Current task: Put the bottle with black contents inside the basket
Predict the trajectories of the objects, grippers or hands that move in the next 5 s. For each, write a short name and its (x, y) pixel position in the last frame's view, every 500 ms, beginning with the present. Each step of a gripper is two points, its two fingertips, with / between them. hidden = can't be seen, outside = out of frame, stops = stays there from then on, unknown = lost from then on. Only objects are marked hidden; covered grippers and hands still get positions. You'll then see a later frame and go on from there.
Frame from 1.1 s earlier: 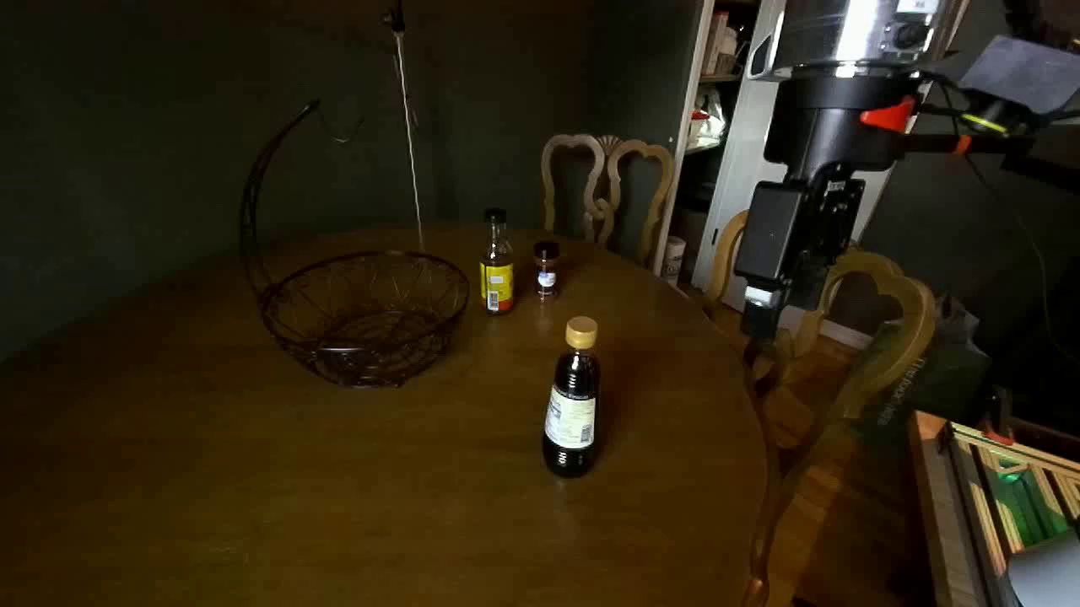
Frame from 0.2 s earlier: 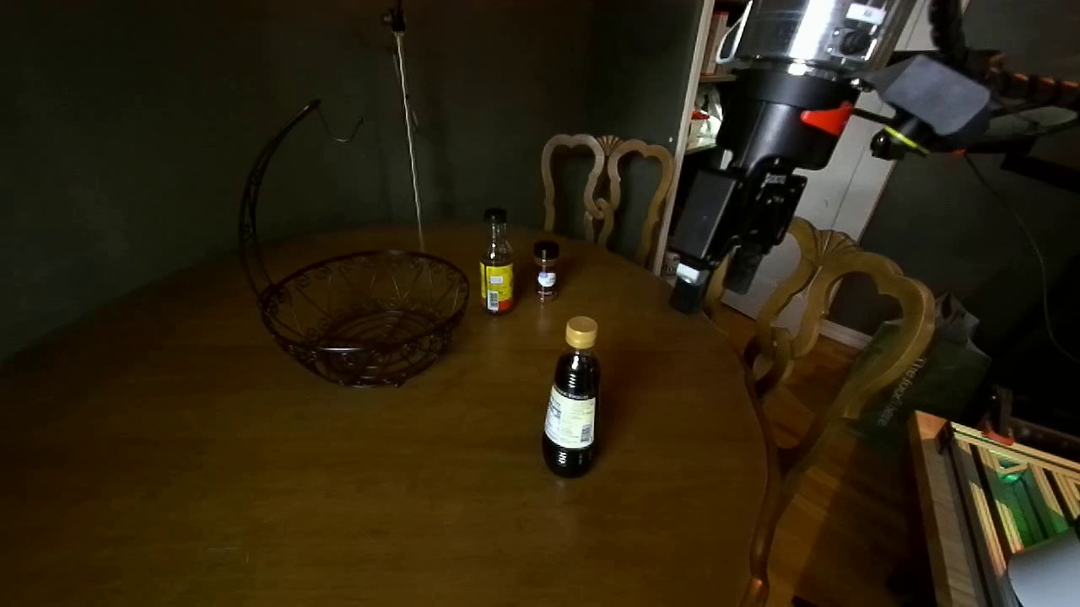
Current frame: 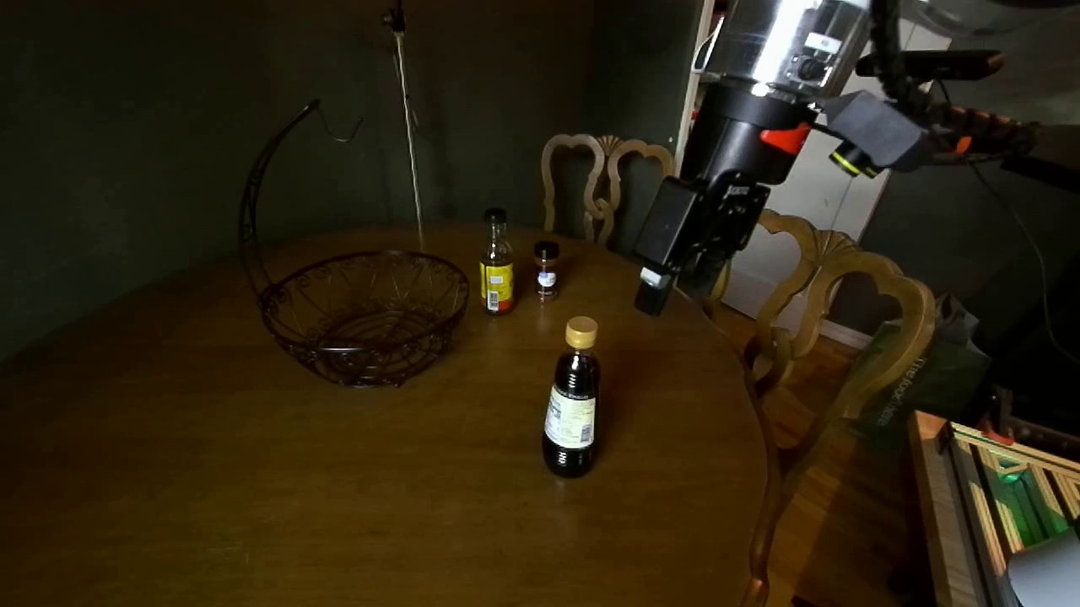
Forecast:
dark sauce bottle with gold cap: (572, 401) (572, 401) (572, 401) (572, 401) (572, 401) (554, 381) (488, 307) (420, 252) (391, 256) (377, 275) (380, 302)
gripper: (695, 293)/(646, 312) (646, 318)/(596, 341) (615, 325)/(574, 349) (597, 337)/(573, 354) (588, 333)/(567, 349) (571, 307)/(551, 319) (505, 226)/(482, 233) (436, 173)/(410, 178) (395, 170)/(369, 173) (387, 206)/(363, 211) (389, 238)/(366, 244)

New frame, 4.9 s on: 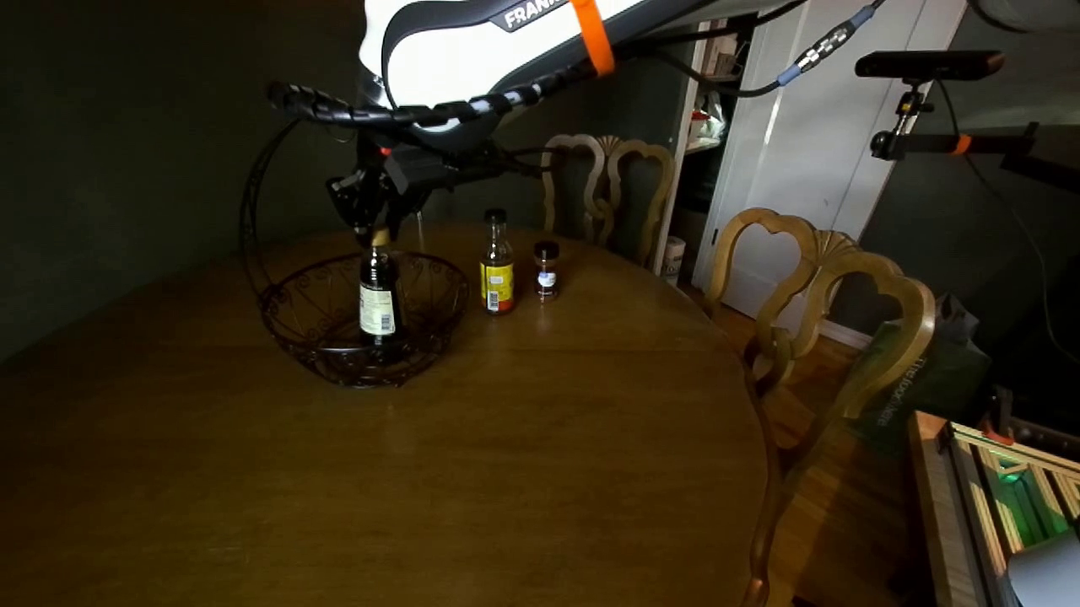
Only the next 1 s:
gripper: (388, 235)/(365, 241) (391, 251)/(368, 258) (392, 217)/(339, 231)

